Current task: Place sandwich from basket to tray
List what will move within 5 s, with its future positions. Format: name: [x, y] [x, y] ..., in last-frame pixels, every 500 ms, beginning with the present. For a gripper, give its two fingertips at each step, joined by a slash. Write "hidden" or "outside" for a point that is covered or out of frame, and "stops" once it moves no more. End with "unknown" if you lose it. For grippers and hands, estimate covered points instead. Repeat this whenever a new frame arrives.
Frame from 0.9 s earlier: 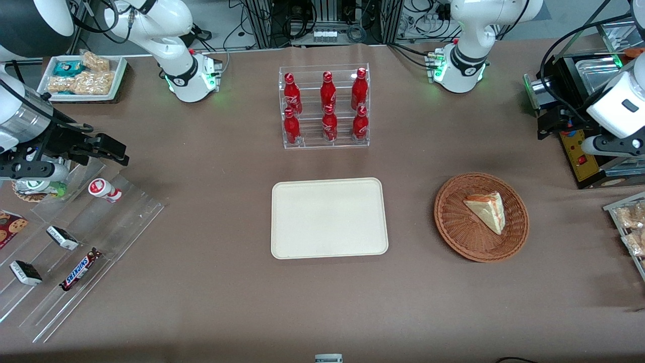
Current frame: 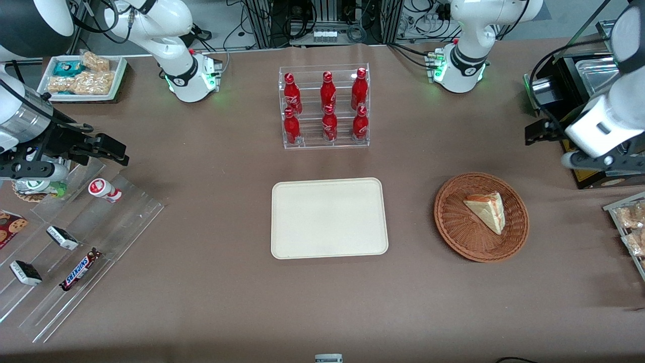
triangular sandwich: [488, 211] [488, 211] [488, 211] [488, 211] [488, 211] [489, 216] [440, 214] [398, 212] [359, 211] [326, 210] [326, 210]
gripper: [529, 142]/[569, 144] [508, 169]/[542, 170] [493, 187]/[523, 183] [491, 208]/[512, 190] [486, 212]/[498, 193] [490, 215]/[494, 208] [444, 209]/[449, 203] [370, 208]/[374, 206] [329, 200]/[333, 199] [324, 203]/[335, 201] [316, 200]/[345, 194]

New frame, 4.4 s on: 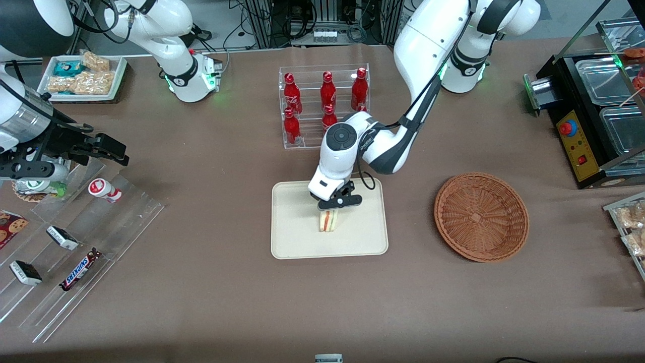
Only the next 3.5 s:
gripper: [326, 203]/[334, 201] [313, 203]/[341, 198] [351, 206]/[382, 195] [438, 206]/[470, 193] [493, 171]/[526, 160] [510, 164]/[542, 152] [517, 160]/[550, 149] [539, 147]/[581, 145]

